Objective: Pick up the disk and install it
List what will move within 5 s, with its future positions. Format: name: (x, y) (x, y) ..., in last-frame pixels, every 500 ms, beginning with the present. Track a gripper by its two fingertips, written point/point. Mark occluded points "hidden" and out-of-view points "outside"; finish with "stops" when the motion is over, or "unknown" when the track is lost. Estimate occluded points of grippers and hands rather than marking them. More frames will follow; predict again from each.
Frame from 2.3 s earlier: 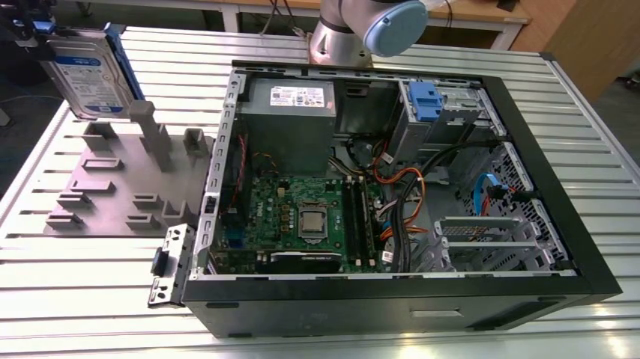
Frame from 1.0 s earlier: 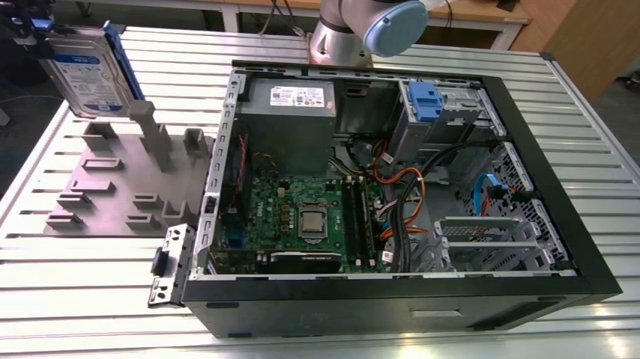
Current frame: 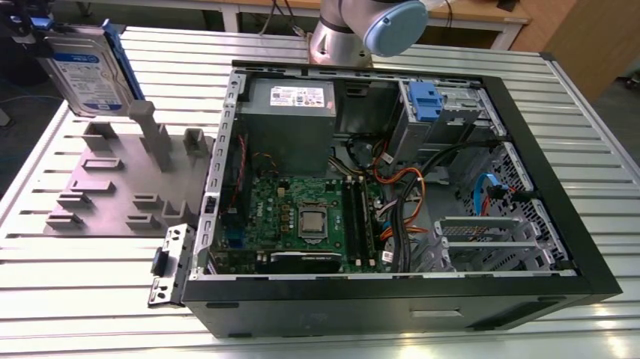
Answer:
hard disk in blue caddy: (92, 71) (91, 70) (88, 64) (86, 60) (86, 60) stops
gripper: (55, 41)/(45, 53) (54, 39)/(44, 51) (48, 30)/(38, 42) (47, 28)/(37, 40) (47, 27)/(37, 39) stops

